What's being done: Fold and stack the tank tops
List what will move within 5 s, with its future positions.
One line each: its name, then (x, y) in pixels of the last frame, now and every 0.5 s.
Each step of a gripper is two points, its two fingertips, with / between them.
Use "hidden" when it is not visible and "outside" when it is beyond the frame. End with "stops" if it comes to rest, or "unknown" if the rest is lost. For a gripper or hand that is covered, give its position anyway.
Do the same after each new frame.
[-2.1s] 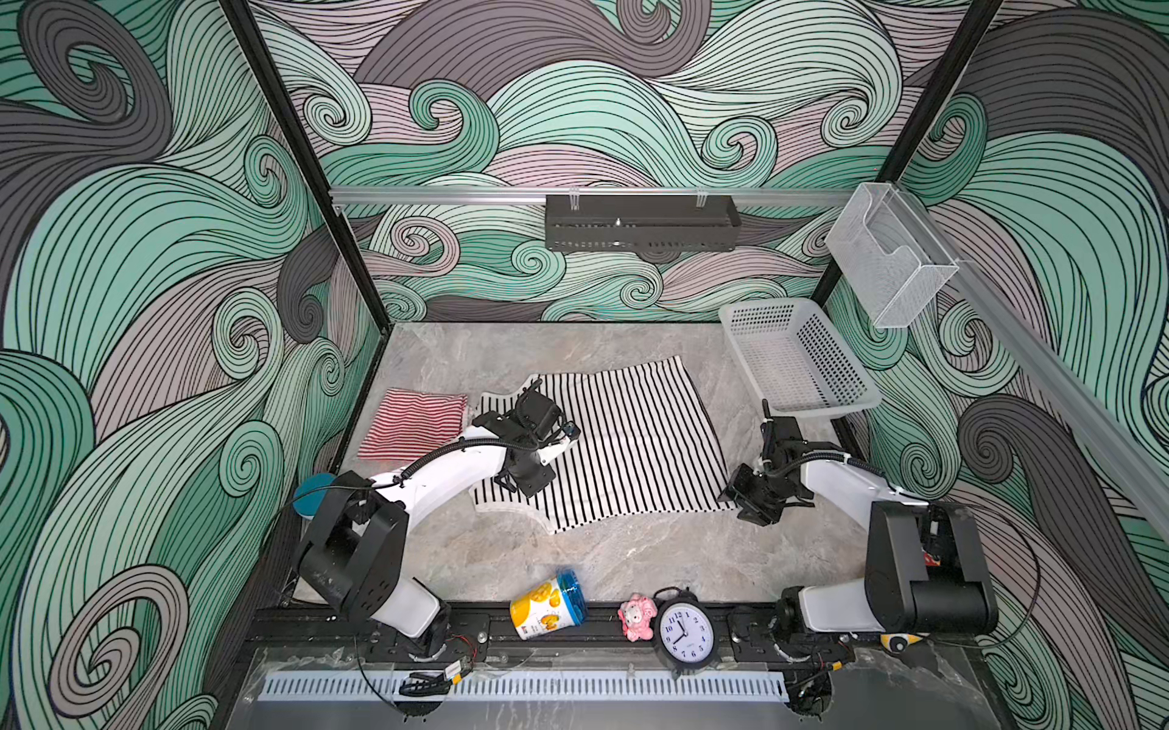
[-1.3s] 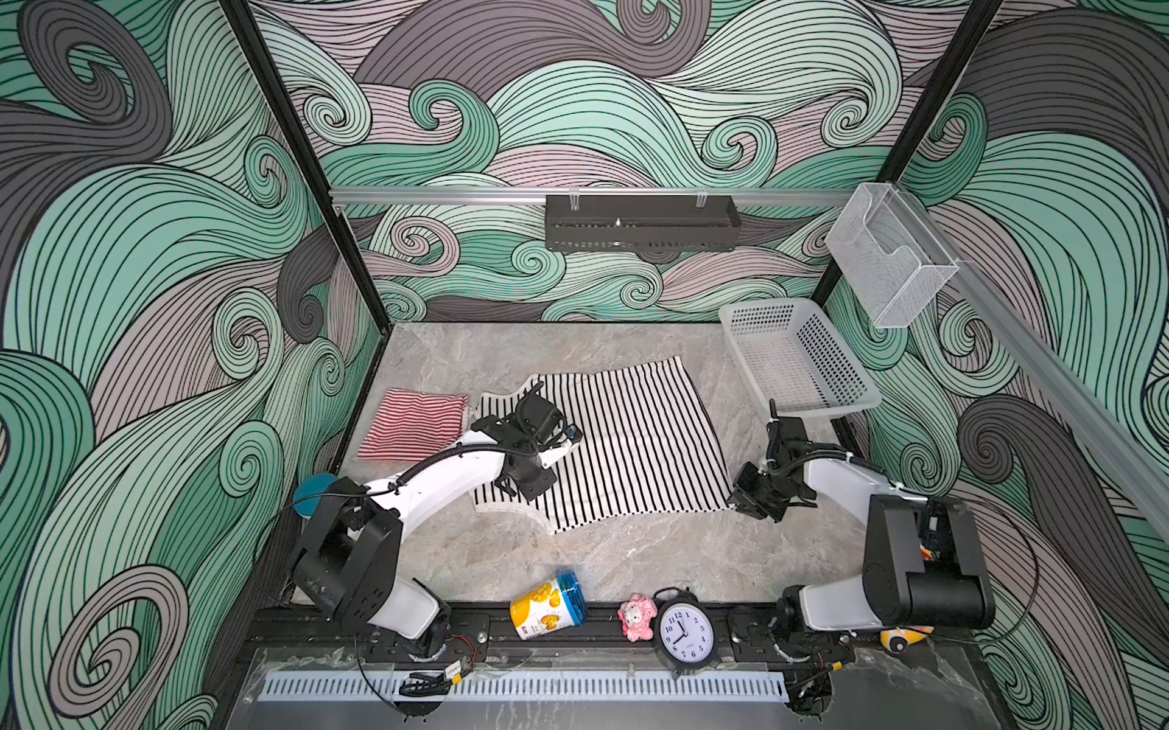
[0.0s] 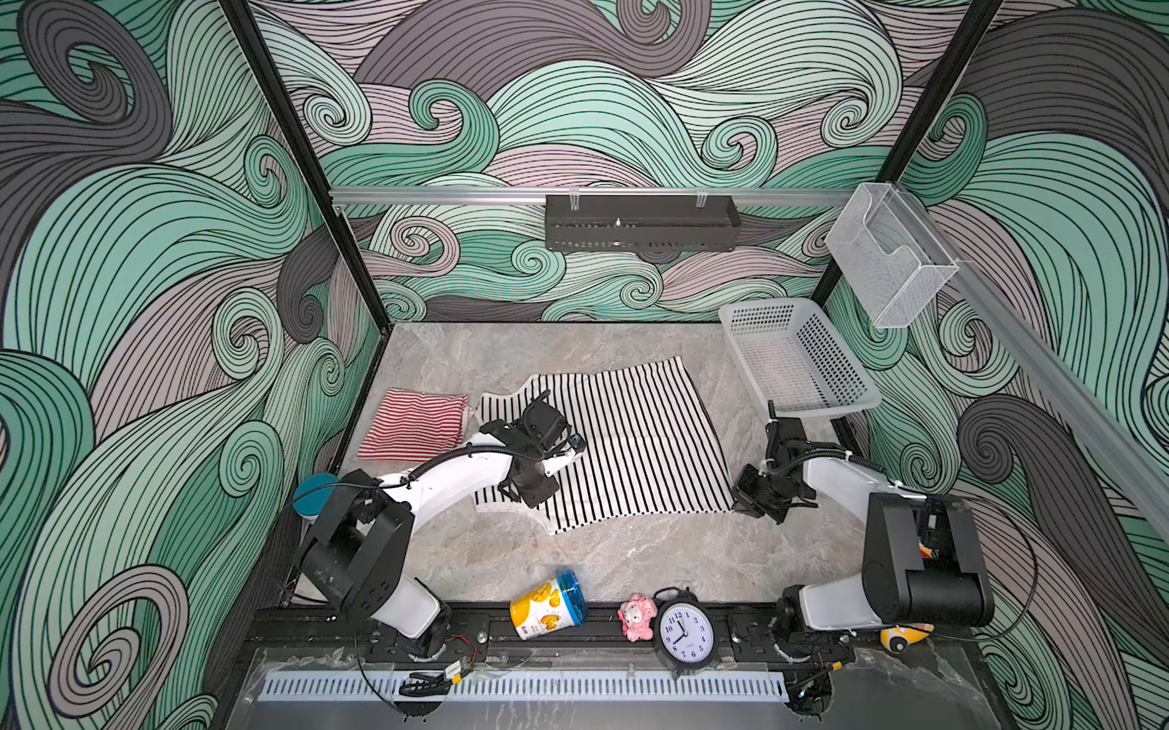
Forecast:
robot's left gripper: (536, 481)/(545, 494) (546, 507)/(553, 524) (555, 521)/(560, 539) (552, 530)/(555, 541) (555, 537)/(556, 538) (556, 511)/(556, 511) (553, 457)/(553, 458) (548, 456)/(551, 461) (532, 448)/(539, 458) (517, 486)/(522, 494) (500, 505)/(503, 513)
robot's right gripper: (734, 508)/(734, 508) (738, 508)/(739, 508) (738, 510)/(738, 510) (738, 509)/(738, 509) (740, 508)/(741, 508) (743, 471)/(743, 472) (729, 426)/(730, 426) (722, 415)/(723, 416) (701, 414)/(713, 420) (684, 449)/(692, 452) (690, 500)/(699, 503)

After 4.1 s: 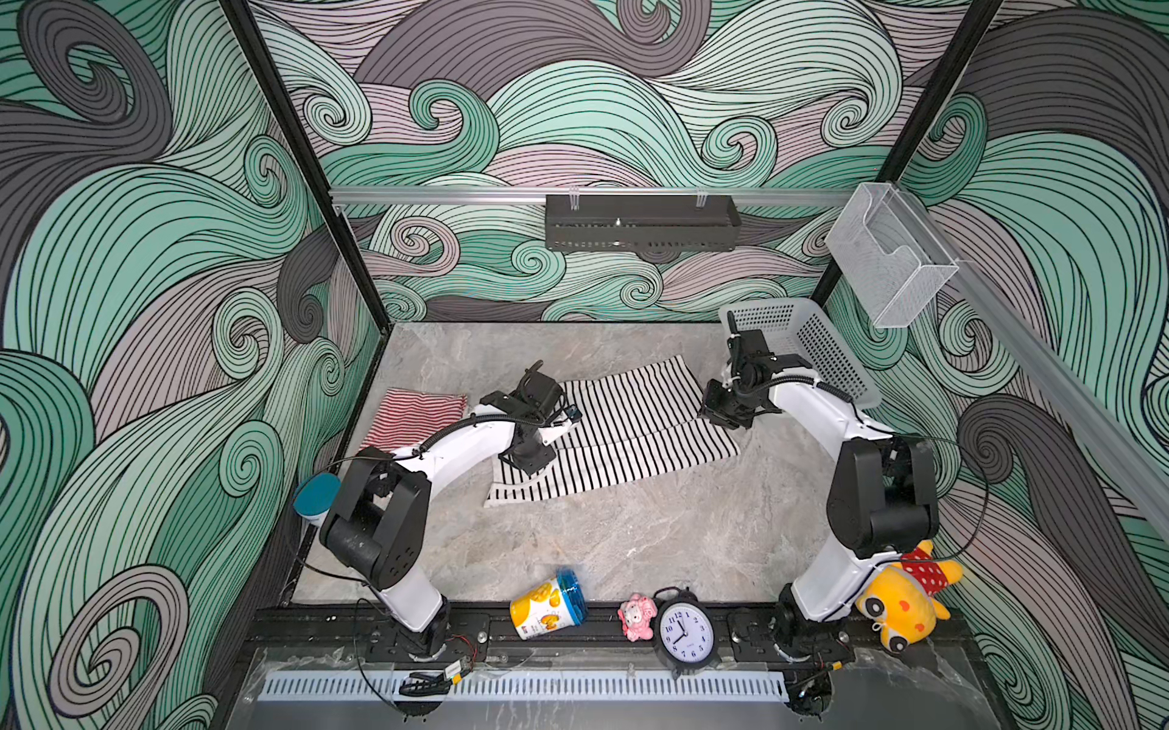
black-and-white striped tank top: (614, 431) (615, 445) (614, 461) (602, 479) stops
robot's left gripper: (531, 450)/(538, 460) (516, 488)/(521, 495) (498, 507)/(502, 515) (471, 520)/(476, 530) (505, 431)/(515, 442) (523, 390)/(534, 396) (523, 399)/(534, 403) stops
robot's right gripper: (699, 415)/(710, 421) (684, 450)/(692, 453) (689, 503)/(698, 506) (677, 521)/(690, 525) (687, 433)/(701, 438) (695, 412)/(706, 416) stops

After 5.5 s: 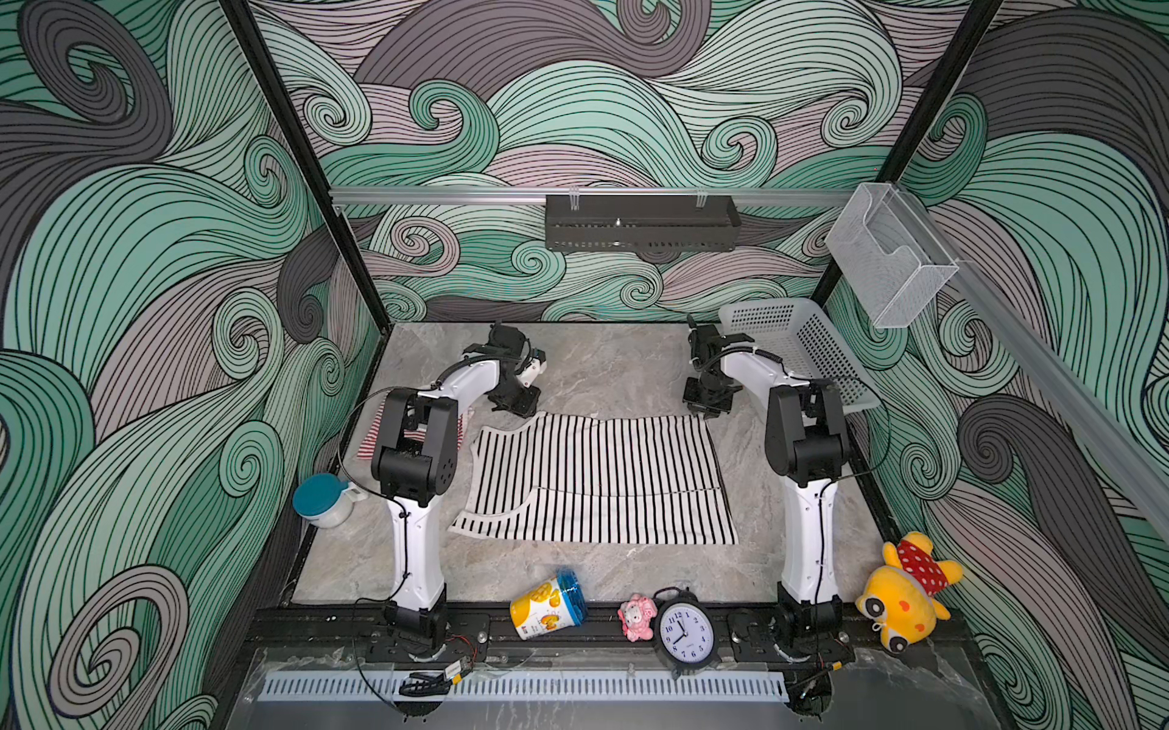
robot's left gripper: (523, 408)/(534, 412) (523, 409)/(534, 413) (533, 400)/(544, 403) (539, 411)/(549, 414) (544, 414)/(544, 414) (538, 397)/(538, 397) (534, 428)/(535, 428) (539, 463)/(540, 464) (532, 473)/(536, 475) (525, 472)/(532, 477) (504, 443)/(512, 448)
robot's right gripper: (696, 414)/(705, 417) (698, 414)/(699, 414) (698, 416)/(698, 416) (698, 414)/(698, 415) (698, 413)/(698, 413) (704, 412)/(704, 412) (713, 438)/(713, 438) (720, 471)/(720, 471) (720, 479)/(720, 479) (714, 473)/(725, 477) (707, 479)/(714, 482)

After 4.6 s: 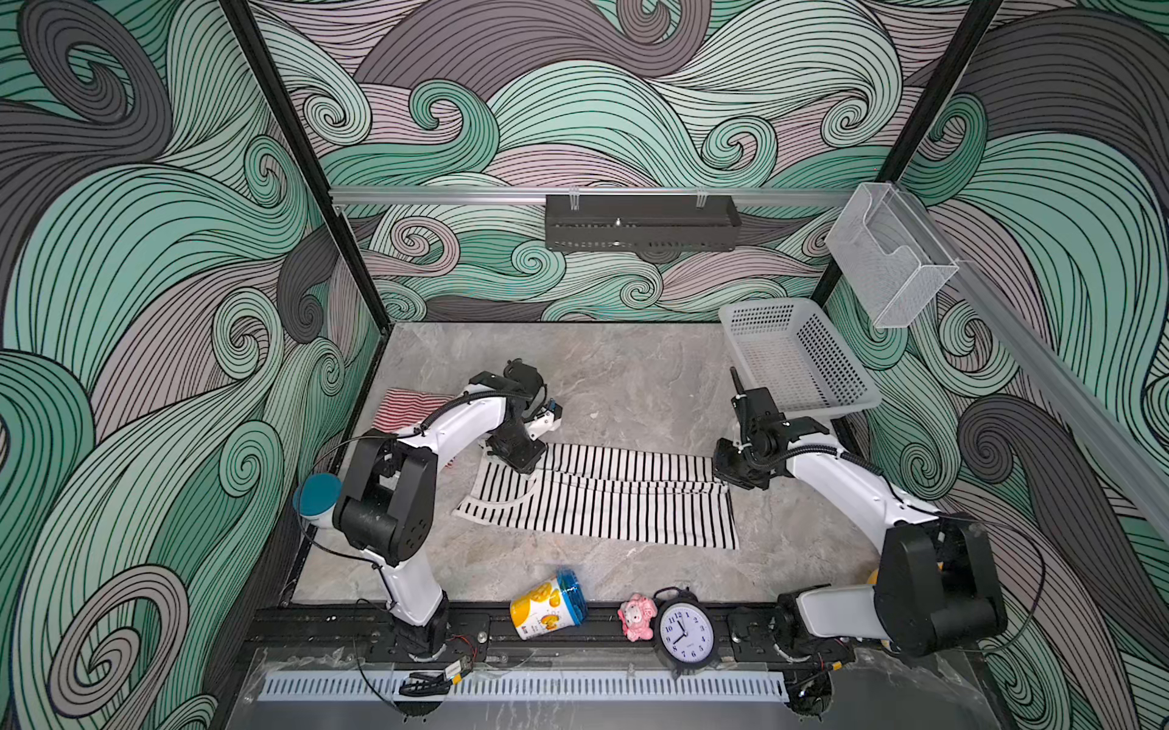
black-and-white striped tank top: (603, 493) (604, 494) (604, 494) (606, 495) (608, 495) (613, 491) (620, 470) (603, 457) (586, 445) stops
robot's left gripper: (524, 466)/(532, 472) (499, 439)/(506, 444) (478, 446)/(485, 451) (484, 428)/(492, 433) (522, 498)/(528, 505) (522, 487)/(526, 495) (543, 396)/(548, 402) (539, 376)/(544, 381) (534, 406)/(543, 415) (537, 457)/(545, 470) (541, 473)/(548, 486)
robot's right gripper: (713, 473)/(724, 477) (707, 480)/(714, 483) (710, 495)/(716, 497) (710, 485)/(719, 489) (699, 469)/(707, 472) (705, 476)/(712, 479) (693, 492)/(700, 495) (630, 509)/(638, 511) (621, 496)/(638, 501) (630, 519)/(646, 528) (631, 525)/(640, 530)

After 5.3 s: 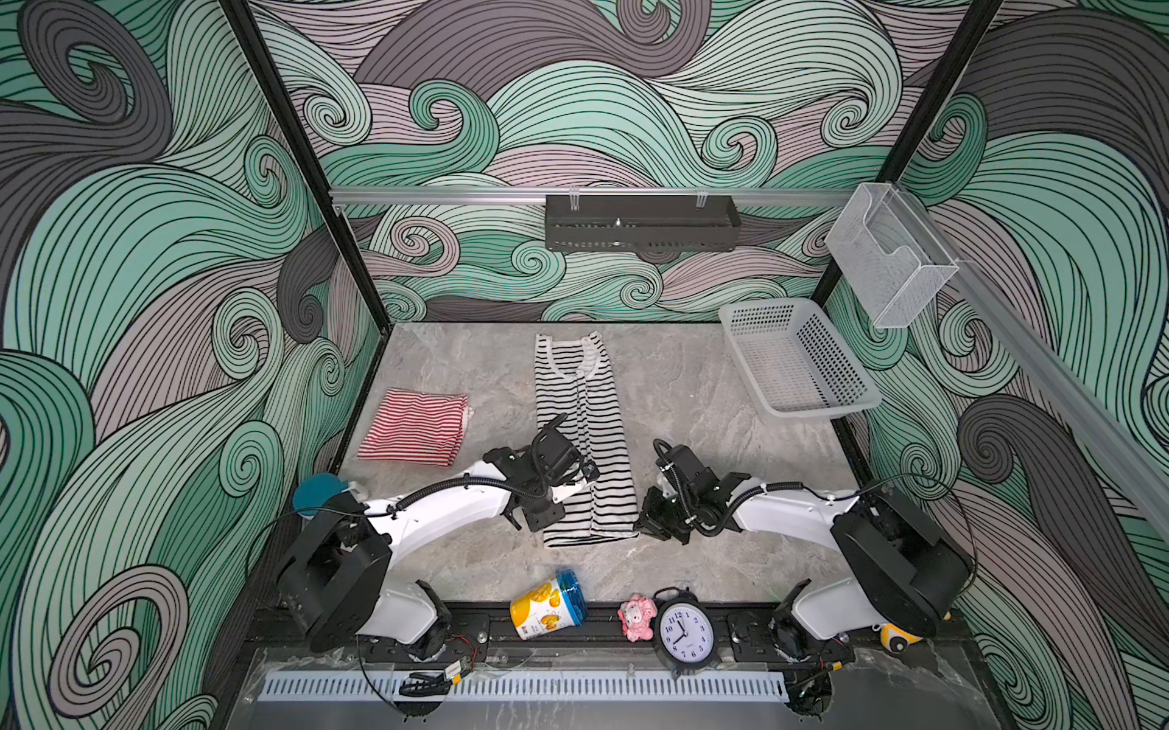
black-and-white striped tank top: (586, 445) (584, 445) (584, 445) (580, 450) (576, 441) (577, 419) (575, 412) stops
robot's left gripper: (544, 496)/(551, 511) (555, 522)/(560, 540) (548, 536)/(551, 552) (552, 547)/(552, 548) (556, 522)/(556, 523) (549, 432)/(549, 433) (536, 420)/(536, 421) (532, 411)/(532, 412) (523, 399)/(530, 408) (529, 395)/(534, 400) (538, 431)/(541, 434)
robot's right gripper: (635, 528)/(635, 529) (631, 520)/(631, 521) (633, 522)/(633, 522) (637, 520)/(637, 520) (640, 500)/(640, 500) (627, 425)/(628, 425) (615, 405)/(615, 406) (611, 395)/(611, 395) (601, 383)/(607, 389) (604, 384)/(607, 387) (598, 422)/(599, 422)

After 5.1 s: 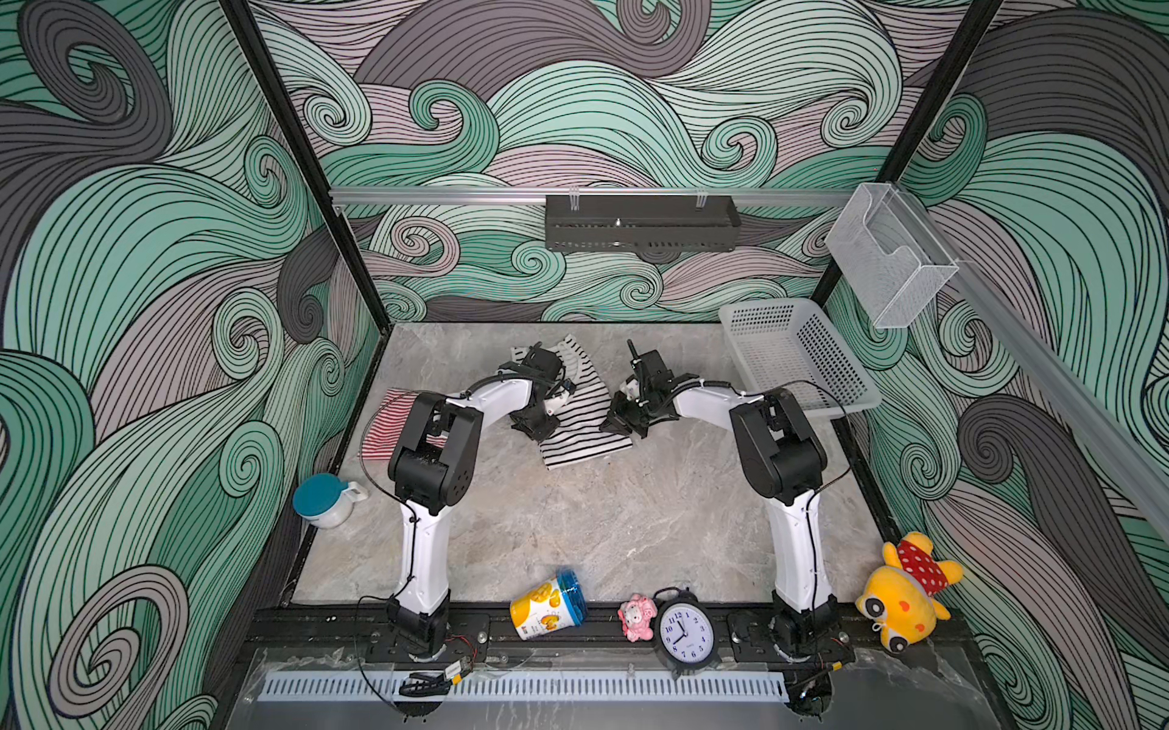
black-and-white striped tank top: (572, 403) (572, 403) (581, 426) (595, 451) (597, 454) (597, 454) (597, 455) (597, 458) stops
robot's left gripper: (536, 431)/(540, 434) (525, 436)/(531, 442) (528, 438)/(537, 447) (547, 506)/(553, 522) (567, 516)/(570, 535) (560, 511)/(562, 528) (560, 517)/(561, 526) (562, 524)/(562, 525) (560, 536)/(560, 537) stops
robot's right gripper: (601, 427)/(601, 428) (605, 438)/(606, 438) (604, 467)/(605, 468) (625, 506)/(631, 509) (644, 516)/(658, 524) (647, 524)/(661, 532) (648, 520)/(662, 530) (653, 528)/(667, 540) (645, 520)/(657, 534) stops

